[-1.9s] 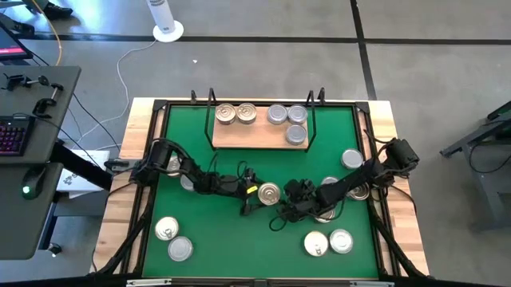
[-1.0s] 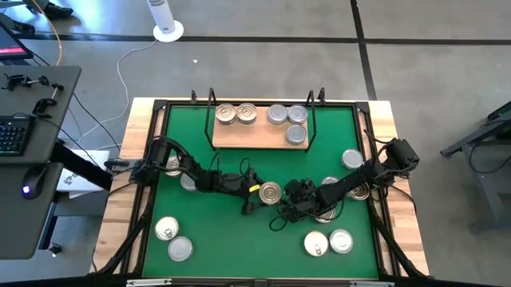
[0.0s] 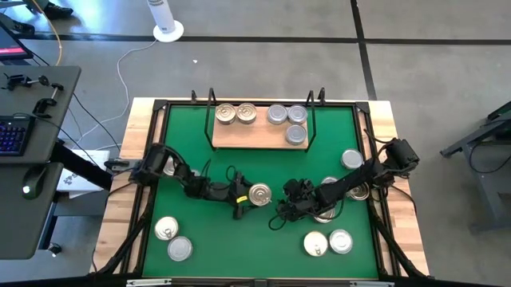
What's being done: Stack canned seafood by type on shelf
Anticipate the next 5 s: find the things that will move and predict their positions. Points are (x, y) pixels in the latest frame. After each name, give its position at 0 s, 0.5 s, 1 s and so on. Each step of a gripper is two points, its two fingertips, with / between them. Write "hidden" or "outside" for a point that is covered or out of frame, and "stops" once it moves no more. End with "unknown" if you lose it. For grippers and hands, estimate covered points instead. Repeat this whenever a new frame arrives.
gold pull-tab can: (259, 195) (255, 195) (253, 195) (253, 194) (252, 194) (252, 194) (253, 194) (255, 194) (255, 194) (255, 193) (250, 176)
robot's left gripper: (255, 189)/(256, 208) (252, 189)/(253, 207) (250, 188)/(253, 206) (245, 188)/(250, 206) (248, 188)/(252, 206) (247, 188)/(250, 207) (249, 187)/(252, 206) (254, 186)/(258, 205) (259, 188)/(263, 207) (256, 186)/(261, 205) (242, 168)/(252, 186)
robot's right gripper: (277, 200)/(286, 191) (276, 199)/(286, 189) (276, 199)/(286, 189) (276, 199)/(286, 189) (276, 199)/(286, 189) (262, 198)/(270, 187) (253, 194)/(258, 184) (252, 193)/(256, 186) (252, 195)/(256, 187) (258, 193)/(262, 184) (280, 199)/(285, 190)

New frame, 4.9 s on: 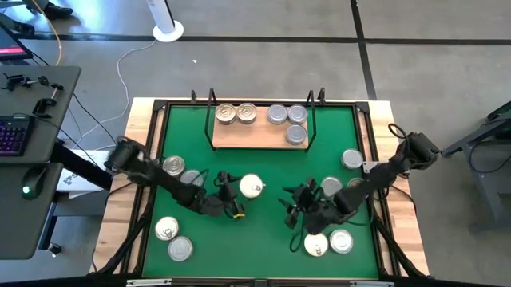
gold pull-tab can: (252, 186) (244, 138) (242, 137) (244, 138) (244, 138) (243, 136) (236, 132) (239, 133) (240, 133) (240, 133) (235, 135)
robot's left gripper: (246, 177)/(255, 195) (236, 132)/(249, 146) (234, 131)/(246, 145) (236, 132)/(246, 148) (238, 130)/(248, 147) (236, 129)/(246, 146) (225, 127)/(235, 144) (236, 127)/(245, 144) (232, 119)/(240, 132) (232, 122)/(236, 128) (231, 126)/(231, 127)
robot's right gripper: (277, 198)/(282, 189) (280, 198)/(286, 189) (280, 198)/(286, 189) (268, 181)/(272, 173) (244, 141)/(246, 135) (242, 138)/(243, 134) (238, 134)/(240, 130) (252, 129)/(253, 125) (285, 151)/(287, 146) (288, 158)/(290, 154) (288, 159)/(290, 154)

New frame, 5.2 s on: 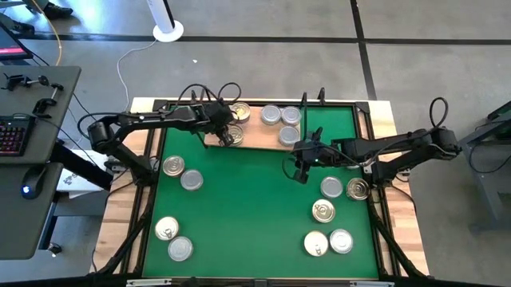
gold pull-tab can: (233, 136) (221, 131) (216, 129) stops
robot's left gripper: (225, 126)/(225, 126) (222, 117)/(222, 117) (232, 131)/(232, 131) (222, 126)/(222, 126) (220, 122)/(220, 122) (215, 127)/(215, 127) (179, 153)/(179, 153) (186, 143)/(186, 143) (206, 143)/(206, 143) (214, 148)/(214, 148) (196, 161)/(196, 161)
robot's right gripper: (289, 159)/(290, 154) (288, 159)/(290, 154) (288, 159)/(290, 154) (288, 159)/(290, 154) (289, 159)/(290, 154) (282, 168)/(283, 163) (293, 196)/(293, 190) (298, 192)/(298, 186) (299, 180)/(300, 175) (287, 159)/(289, 155) (291, 145)/(293, 141)

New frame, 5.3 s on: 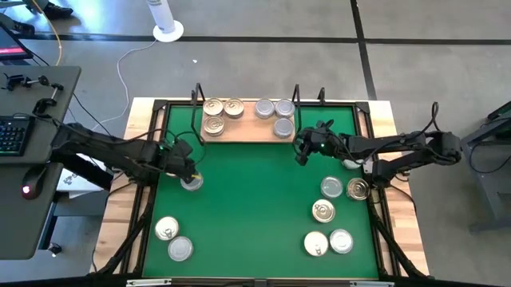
plain silver can: (331, 187) (331, 187) (320, 188) (309, 189) (296, 189) (280, 189) (265, 188) (255, 188) (253, 189) stops
robot's left gripper: (188, 158)/(188, 158) (190, 160)/(190, 160) (215, 179)/(215, 179) (232, 193)/(232, 193) (238, 197)/(238, 197) (233, 188)/(233, 188) (236, 188)/(236, 188) (238, 194)/(238, 194) (242, 185)/(242, 185) (248, 184)/(248, 184) (236, 184)/(236, 184)
robot's right gripper: (293, 139)/(296, 136) (294, 146)/(296, 141) (316, 188)/(317, 185) (329, 195)/(331, 193) (280, 196)/(281, 193) (273, 202)/(274, 190) (269, 195)/(270, 182) (269, 197)/(271, 180) (259, 202)/(260, 182) (252, 202)/(252, 183) (252, 198)/(254, 181)

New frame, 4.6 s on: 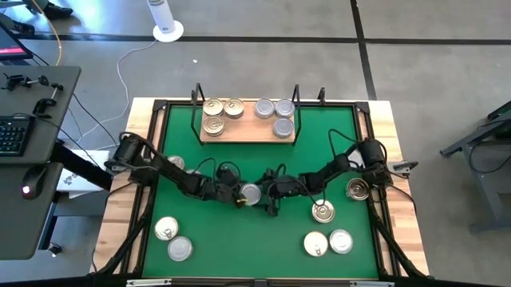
plain silver can: (250, 195) (251, 189) (253, 167) (254, 141) (256, 136) (258, 132) (252, 127) stops
robot's left gripper: (248, 185)/(248, 185) (234, 184)/(234, 184) (232, 182)/(232, 182) (251, 155)/(251, 155) (255, 138)/(255, 138) (258, 137)/(258, 137) (254, 137)/(254, 137) (257, 140)/(257, 140) (244, 121)/(245, 127) (241, 113)/(245, 130) (249, 118)/(251, 132)
robot's right gripper: (252, 203)/(252, 184) (252, 198)/(255, 181) (253, 176)/(259, 160) (252, 149)/(261, 135) (253, 141)/(264, 128) (256, 141)/(266, 128) (255, 139)/(265, 124) (262, 146)/(271, 130) (271, 179)/(278, 161) (276, 193)/(285, 174) (276, 193)/(284, 174)

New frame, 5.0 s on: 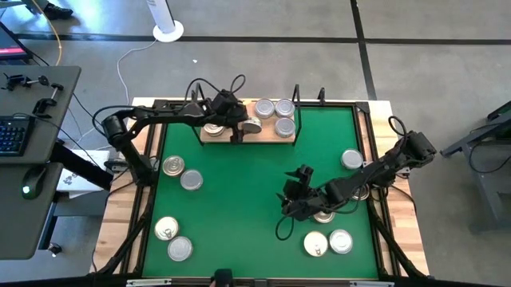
plain silver can: (252, 126) (257, 128) (263, 129) stops
robot's left gripper: (249, 118)/(251, 132) (253, 122)/(254, 126) (258, 122)/(260, 125) (260, 124)/(262, 126) (261, 124)/(263, 126) (259, 122)/(264, 126) (260, 115)/(265, 120) (264, 128)/(265, 137) (264, 141)/(264, 142) (264, 127)/(264, 127) (264, 140)/(264, 140)

